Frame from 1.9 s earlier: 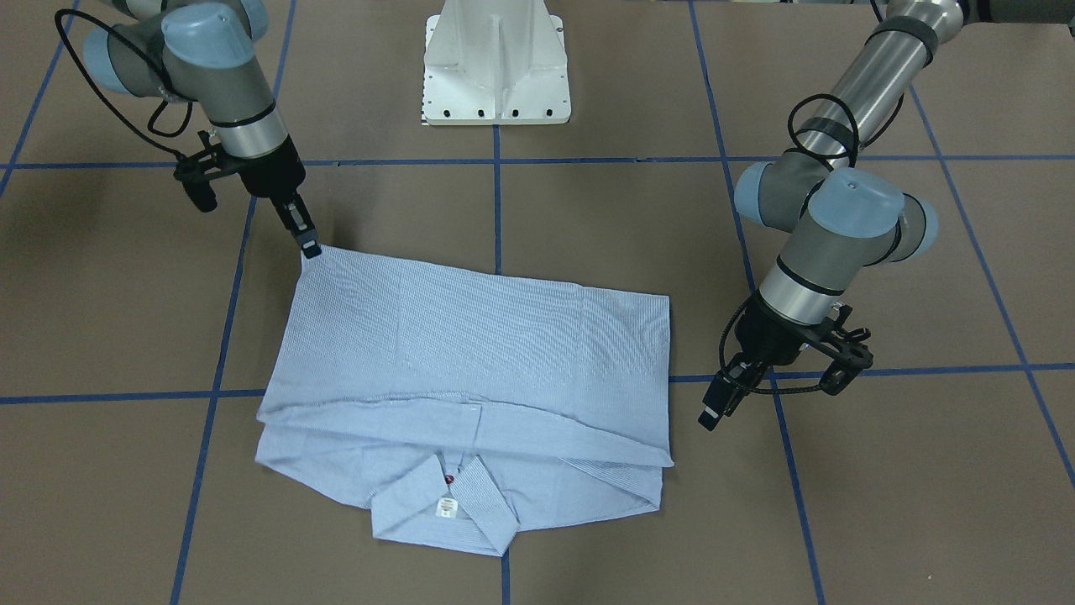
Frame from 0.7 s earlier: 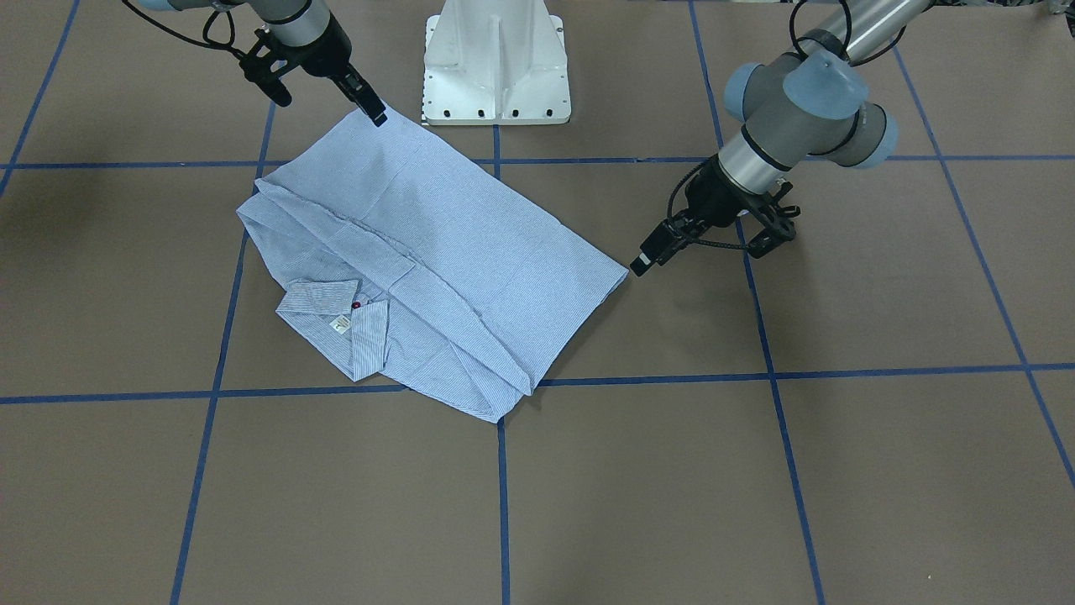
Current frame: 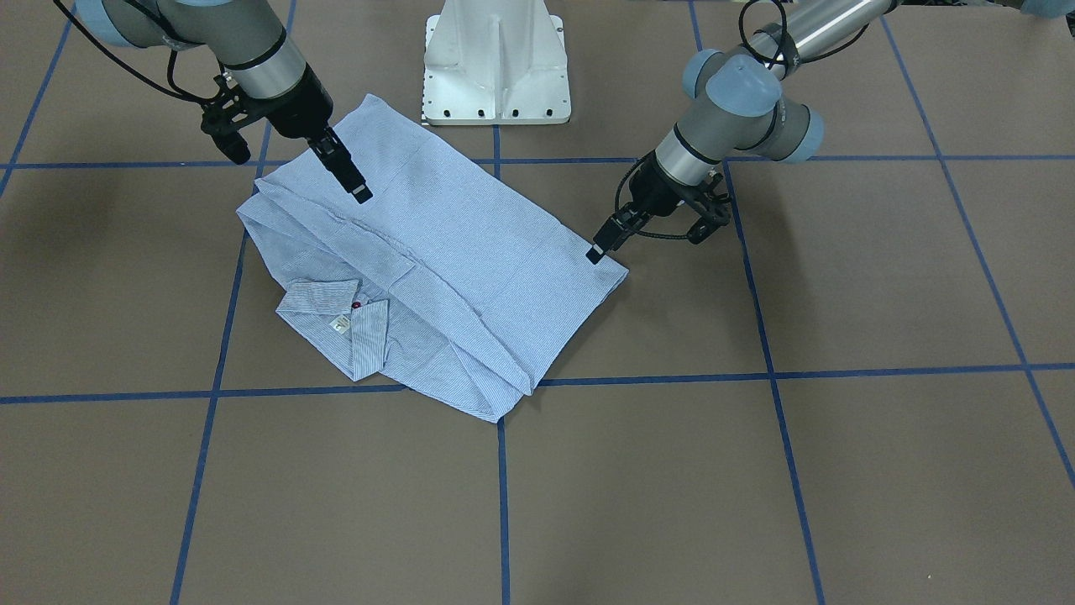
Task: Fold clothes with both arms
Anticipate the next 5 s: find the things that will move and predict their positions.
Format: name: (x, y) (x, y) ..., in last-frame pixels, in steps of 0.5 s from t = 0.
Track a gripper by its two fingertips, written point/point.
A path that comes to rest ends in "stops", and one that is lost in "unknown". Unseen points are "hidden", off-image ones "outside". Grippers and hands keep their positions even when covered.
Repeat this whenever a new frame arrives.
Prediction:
light blue shirt: (428, 269) (428, 269) (456, 293) (486, 319) (508, 342) (516, 358) stops
robot's left gripper: (609, 250)/(590, 262) (610, 261)/(593, 272) (611, 278)/(611, 278) (647, 358)/(647, 358) (652, 477)/(652, 477) (694, 500)/(670, 513) (754, 444)/(724, 456) (761, 417)/(731, 428) (768, 409)/(740, 420) stops
robot's right gripper: (366, 199)/(342, 165) (369, 208)/(345, 174) (370, 209)/(346, 175) (374, 211)/(350, 177) (381, 213)/(357, 180) (414, 214)/(387, 185) (452, 191)/(405, 177) (465, 172)/(410, 182) (478, 190)/(427, 205) (463, 195)/(414, 210) (445, 202)/(395, 216)

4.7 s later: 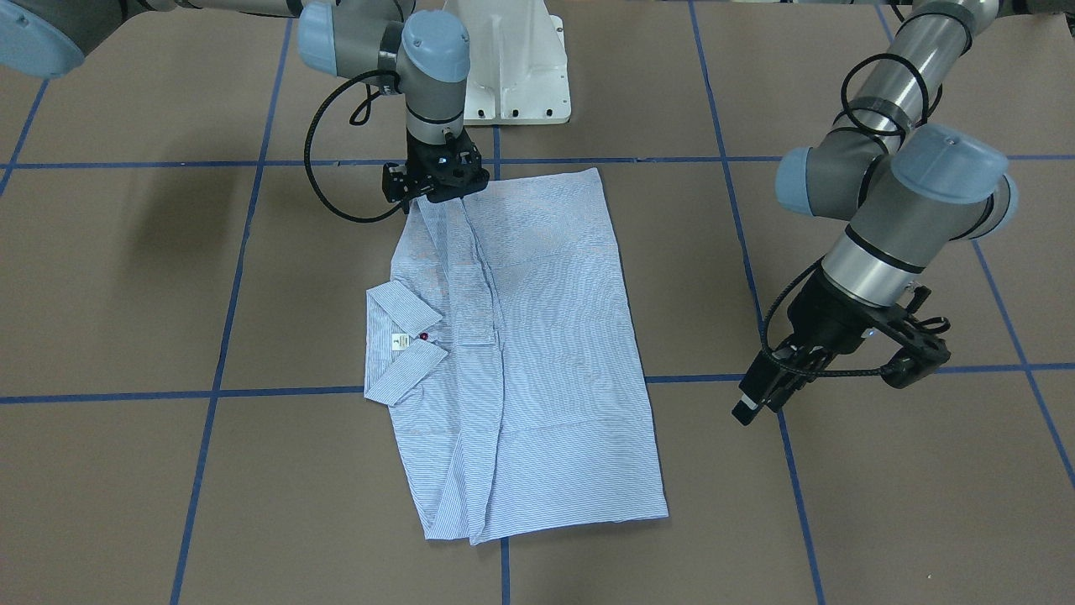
robot's left gripper: (769, 409)/(740, 420) (767, 408)/(739, 420) (765, 408)/(736, 419) (764, 403)/(735, 413) (766, 390)/(737, 400) (771, 380)/(742, 390) (772, 379)/(744, 388) (771, 377)/(743, 386) (769, 367)/(740, 376) (771, 364)/(742, 373) (774, 360)/(745, 369)
robot's right gripper: (457, 196)/(407, 211) (427, 204)/(375, 217) (396, 193)/(344, 206) (402, 179)/(348, 192) (445, 203)/(393, 216) (446, 232)/(394, 245) (404, 253)/(350, 265) (353, 250)/(296, 264) (390, 270)/(331, 284) (431, 308)/(374, 321) (404, 344)/(344, 358)

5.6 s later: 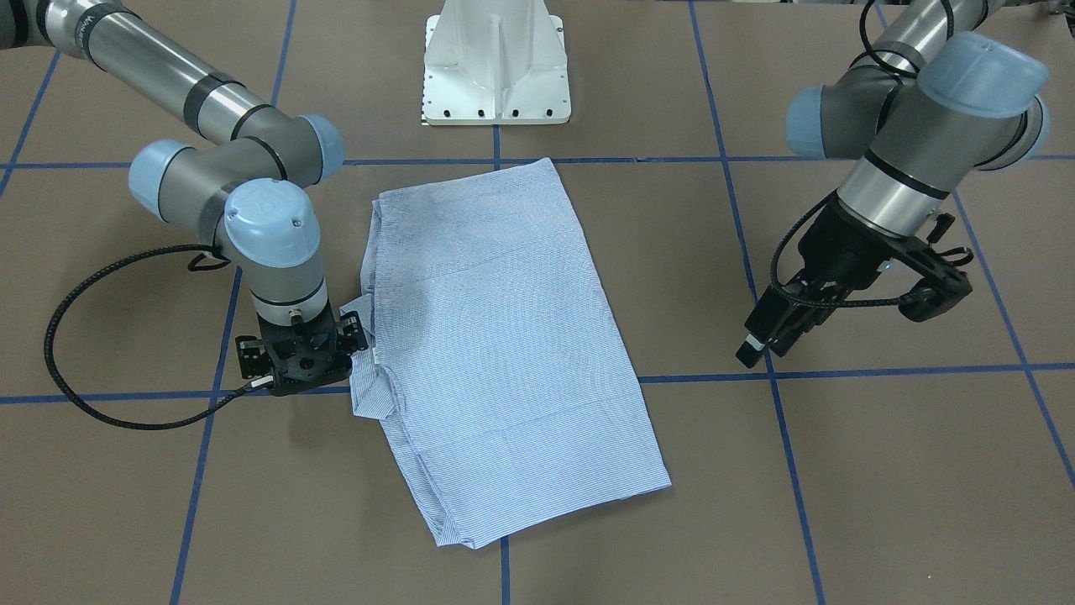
light blue shirt: (504, 355) (504, 355) (504, 355) (504, 355) (504, 355) (504, 355) (504, 355) (502, 350) (495, 335) (489, 320) (485, 303)
robot's left gripper: (774, 353)/(744, 363) (771, 347)/(742, 356) (765, 321)/(735, 325) (751, 302)/(720, 301) (751, 289)/(720, 286) (753, 286)/(722, 283) (754, 286)/(724, 283) (754, 286)/(723, 283) (735, 273)/(705, 270) (633, 223)/(607, 224) (592, 172)/(570, 178)
robot's right gripper: (344, 364)/(278, 381) (363, 298)/(300, 298) (406, 244)/(361, 223) (386, 236)/(360, 210) (394, 222)/(371, 195) (397, 214)/(373, 187) (394, 209)/(381, 195) (390, 201)/(389, 200) (392, 187)/(392, 187) (405, 144)/(404, 144) (416, 130)/(416, 129)

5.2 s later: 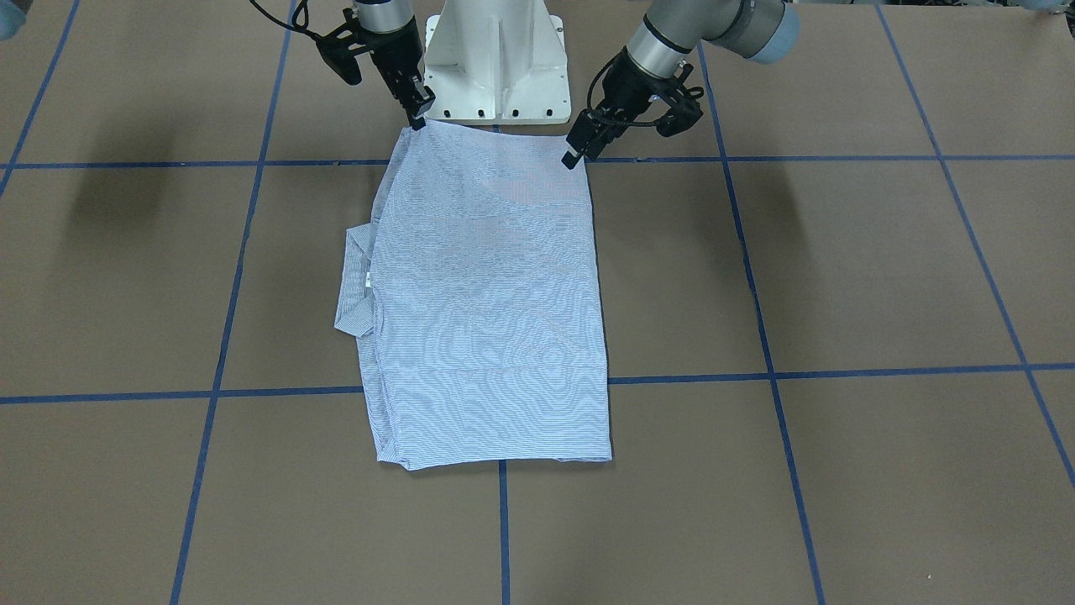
light blue shirt: (484, 297) (484, 297) (484, 297) (484, 297) (484, 297) (484, 297) (482, 296) (480, 269) (477, 237) (474, 206) (474, 208)
robot's left gripper: (587, 160)/(566, 168) (589, 141)/(570, 151) (581, 132)/(563, 142) (571, 137)/(564, 141) (566, 139)/(566, 139) (564, 137)/(564, 137) (556, 118)/(556, 118) (552, 82)/(552, 82) (550, 51)/(550, 51) (553, 26)/(552, 26) (554, 13)/(554, 13)
robot's right gripper: (419, 128)/(418, 128) (417, 130)/(417, 130) (415, 131)/(415, 131) (414, 132)/(414, 132) (413, 132)/(413, 132) (412, 133)/(412, 133) (412, 133)/(412, 132) (403, 105)/(402, 105) (387, 68)/(387, 68) (385, 39)/(385, 39) (374, 46)/(374, 45)

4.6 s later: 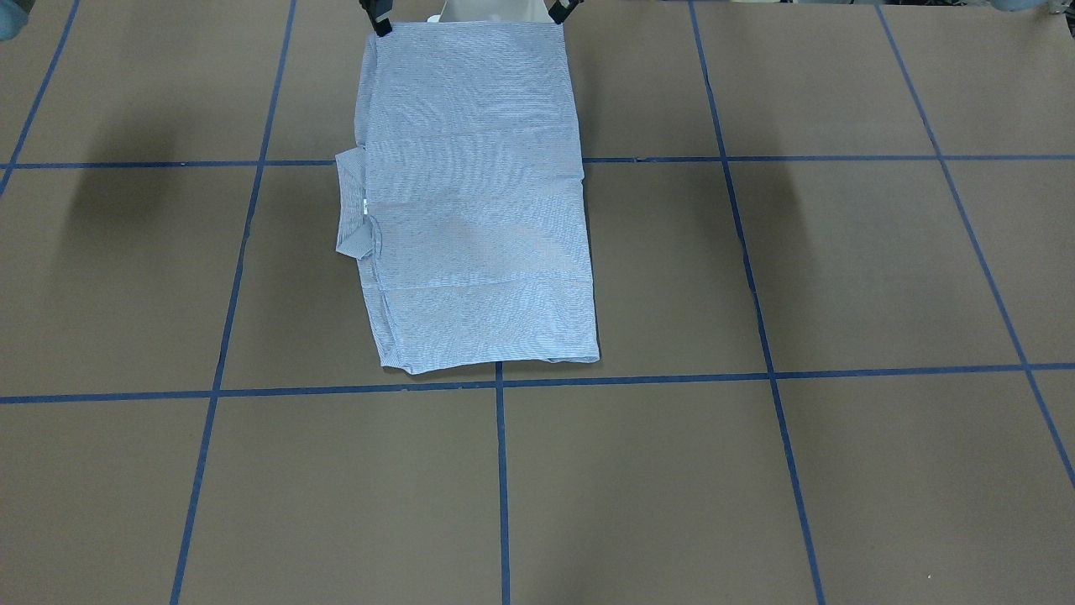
light blue shirt: (474, 200) (474, 210) (474, 223) (475, 241) (475, 259) (476, 266) stops
robot's left gripper: (553, 23)/(553, 23) (556, 20)/(556, 20) (557, 90)/(557, 90) (560, 153)/(560, 153) (561, 208)/(560, 208) (568, 254)/(568, 254) (577, 307)/(576, 307) (615, 333)/(595, 345) (656, 331)/(630, 339) (800, 310)/(765, 305) (1012, 287)/(966, 273)
robot's right gripper: (385, 35)/(385, 34) (373, 57)/(373, 56) (379, 124)/(378, 123) (379, 175)/(379, 174) (383, 216)/(383, 216) (383, 245)/(383, 244) (411, 309)/(399, 296) (424, 370)/(388, 330) (358, 379)/(315, 339) (177, 375)/(120, 350) outside

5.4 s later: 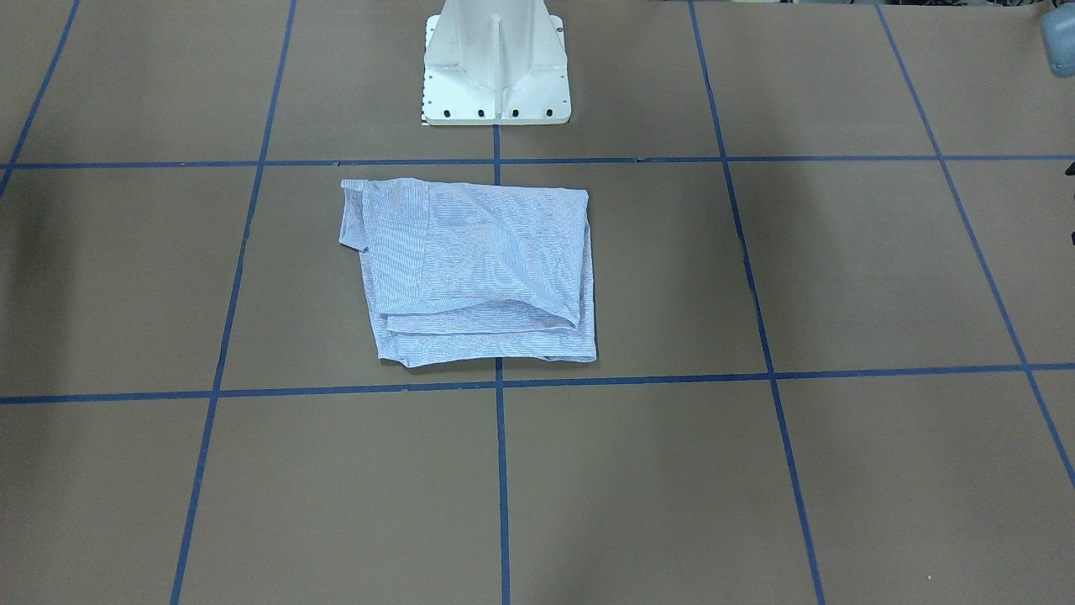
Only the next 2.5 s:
robot's left gripper: outside outside/(1060, 215) outside/(1052, 201) outside/(1050, 177) outside/(1056, 174) outside/(1066, 166)

